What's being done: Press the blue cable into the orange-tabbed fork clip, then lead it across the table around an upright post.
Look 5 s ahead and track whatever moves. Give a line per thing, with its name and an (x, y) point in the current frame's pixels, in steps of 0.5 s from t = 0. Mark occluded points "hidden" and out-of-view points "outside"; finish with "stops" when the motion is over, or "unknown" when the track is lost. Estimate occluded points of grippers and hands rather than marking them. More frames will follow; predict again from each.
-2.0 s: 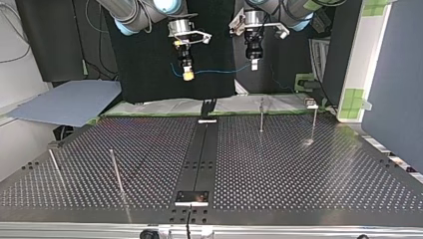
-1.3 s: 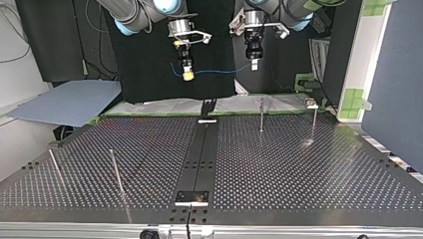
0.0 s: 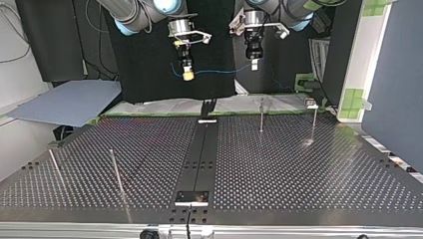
blue cable: (236, 71) (236, 71) (236, 71) (236, 71) (236, 70) (237, 68) (237, 65) (238, 63) (238, 61) (240, 65) (241, 68)
robot's right gripper: (189, 76) (189, 76) (189, 76) (189, 76) (189, 76) (189, 76) (189, 76) (187, 71) (184, 64) (184, 69) (191, 77)

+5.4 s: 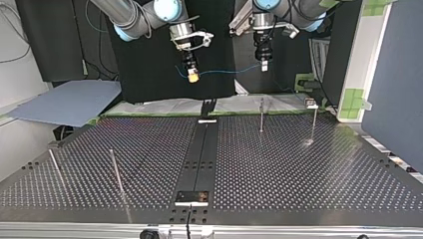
blue cable: (242, 71) (242, 79) (243, 86) (242, 92) (241, 94) (242, 96) (243, 97) (245, 98) (245, 100) stops
robot's left gripper: (265, 70) (270, 72) (278, 82) (275, 86) (272, 90) (275, 94) (278, 100) (280, 103) (280, 102) (277, 107) (282, 116)
robot's right gripper: (194, 77) (199, 79) (203, 81) (201, 96) (200, 97) (201, 96) (203, 99) (202, 101) (201, 98) (201, 100) (202, 105)

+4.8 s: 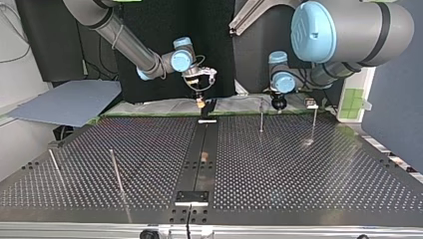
blue cable: (245, 102) (245, 103) (242, 108) (242, 108) (242, 108) (243, 108) (246, 108) (248, 108) stops
robot's left gripper: (280, 113) (282, 117) (282, 119) (281, 113) (277, 103) (277, 99) (274, 94) (270, 94) (268, 95) stops
robot's right gripper: (202, 103) (200, 110) (191, 113) (192, 113) (193, 112) (193, 112) stops

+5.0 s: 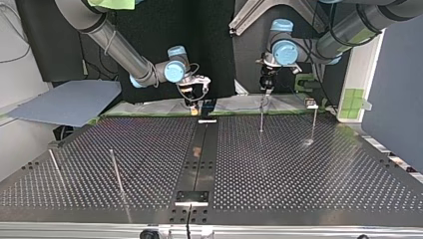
robot's left gripper: (266, 93) (263, 93) (259, 93) (254, 94) (248, 100) (246, 103) (245, 107) (247, 108) (247, 111) stops

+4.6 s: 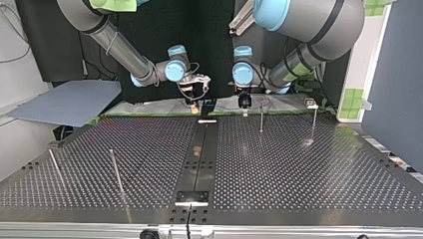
blue cable: (251, 109) (251, 109) (249, 109) (248, 108) (244, 112) (241, 117) (238, 124) (232, 135) (225, 144) (217, 154) (210, 164)
robot's left gripper: (246, 113) (244, 112) (243, 112) (240, 114) (233, 120) (232, 132) (230, 137) (228, 147) (222, 158) (212, 171) (202, 182)
robot's right gripper: (196, 109) (195, 108) (196, 108) (193, 112) (191, 119) (185, 132) (177, 146) (170, 154) (163, 160) (147, 168) (124, 175)

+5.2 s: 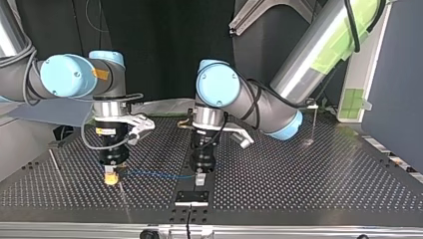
blue cable: (206, 170) (194, 175) (184, 172) (179, 173) (175, 171) (171, 168) (171, 165) (176, 160) (178, 158) (179, 156) (180, 154)
robot's left gripper: (200, 184) (181, 188) (165, 188) (159, 186) (157, 188) (156, 185) (154, 181) (161, 174) (163, 173) (169, 169) (168, 165)
robot's right gripper: (116, 175) (99, 176) (81, 176) (67, 176) (55, 177) (50, 177) (55, 174) (66, 171) (76, 162) (85, 152) (90, 139)

